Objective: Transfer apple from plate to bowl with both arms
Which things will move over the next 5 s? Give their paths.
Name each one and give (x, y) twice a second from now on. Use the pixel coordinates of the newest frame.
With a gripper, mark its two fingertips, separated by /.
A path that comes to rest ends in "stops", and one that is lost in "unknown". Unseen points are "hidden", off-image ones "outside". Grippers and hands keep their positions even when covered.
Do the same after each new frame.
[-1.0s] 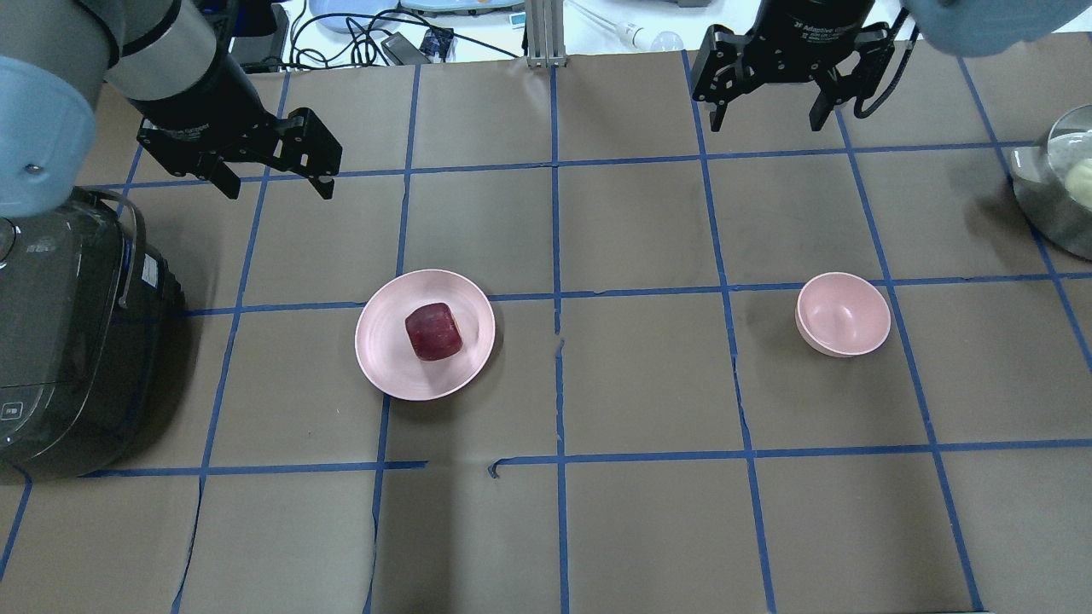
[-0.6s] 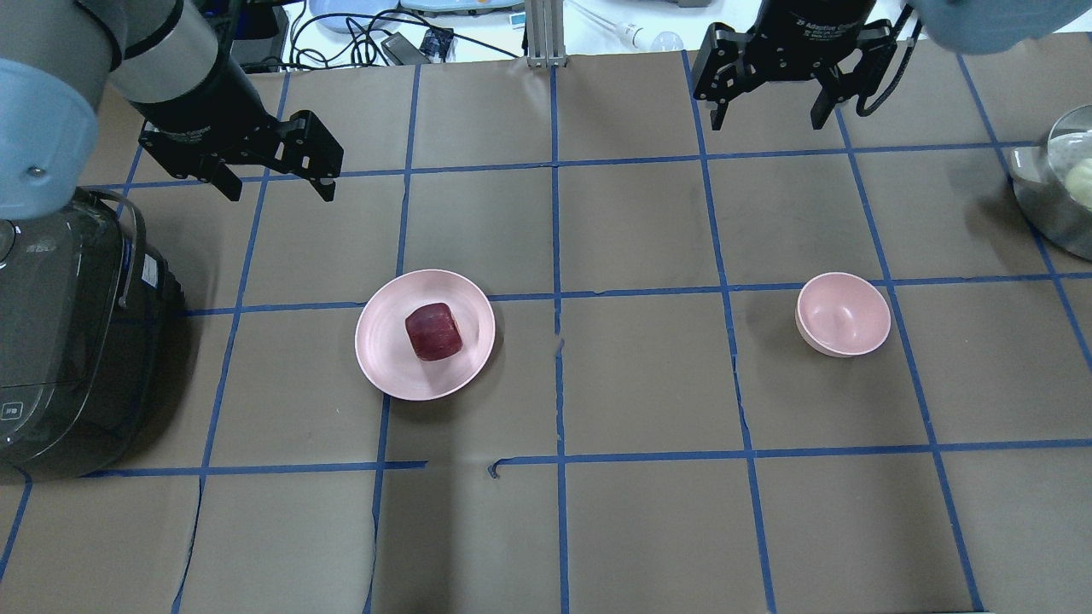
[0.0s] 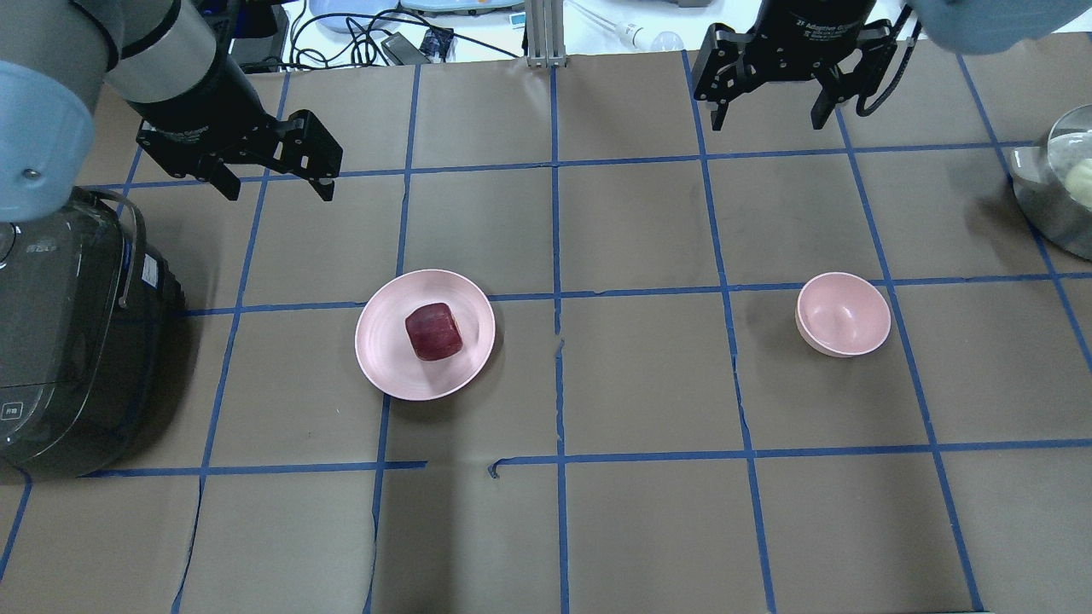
dark red apple: (433, 331) (433, 331) (433, 331) (433, 331) (433, 331) (433, 331) (433, 331) (433, 331) (438, 333) (445, 324) (440, 283)
small pink bowl: (843, 314) (843, 314) (843, 314) (843, 314) (843, 314) (843, 314) (843, 314) (843, 314) (843, 310) (813, 299) (701, 288)
robot's left gripper: (241, 194)/(328, 193) (240, 195)/(327, 194) (243, 196)/(329, 194) (248, 199)/(333, 197) (251, 198)/(334, 196) (290, 216)/(364, 207) (360, 281)/(420, 254) (387, 319)/(444, 292) (406, 334)/(457, 312) (425, 339)/(467, 321) (419, 280)/(464, 265)
robot's right gripper: (719, 122)/(811, 122) (718, 123)/(810, 123) (719, 123)/(810, 123) (720, 123)/(812, 123) (719, 126)/(811, 126) (730, 131)/(821, 129) (823, 200)/(903, 199) (845, 279)/(905, 278) (872, 313)/(886, 313) (855, 301)/(860, 301) (735, 290)/(739, 290)

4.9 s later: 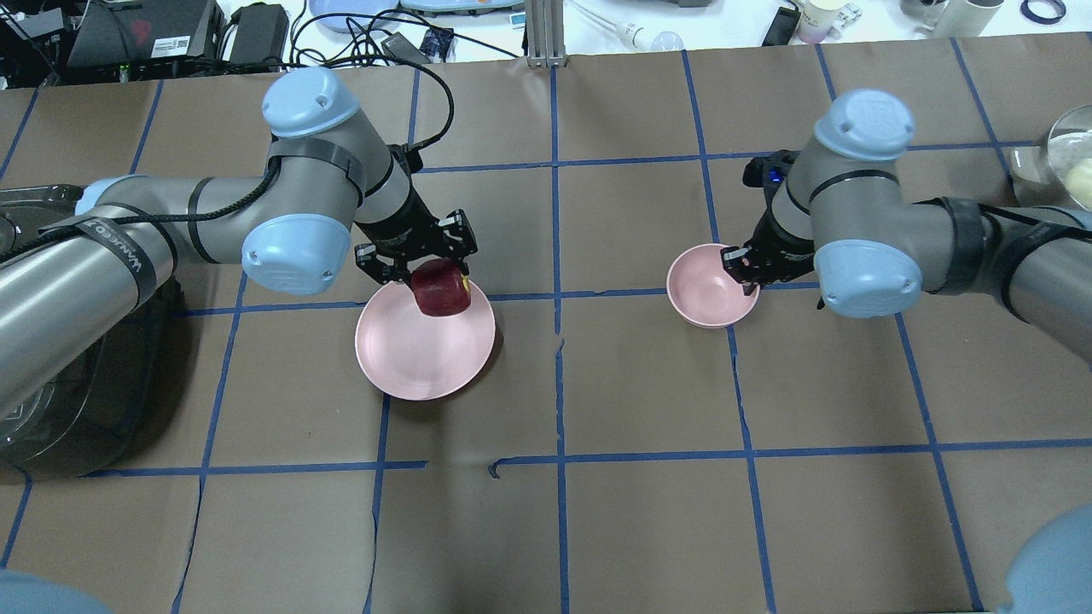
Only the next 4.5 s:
dark red apple: (440, 287) (448, 268) (501, 278) (553, 285) (604, 291) (648, 299) (651, 313) (646, 309) stops
small pink bowl: (712, 285) (648, 305) (647, 316) stops
robot's left gripper: (419, 290)/(464, 274) (427, 261)/(474, 254) (480, 269)/(527, 263) (536, 264)/(581, 251) (590, 282)/(635, 266) (625, 295)/(670, 276) (620, 305)/(673, 283) (600, 286)/(661, 269) (493, 253)/(562, 243) (315, 192)/(395, 183)
robot's right gripper: (751, 288)/(754, 287) (683, 310)/(686, 310) (674, 298)/(706, 297) (685, 228)/(760, 224) (715, 164)/(806, 159) (728, 156)/(822, 149) stops

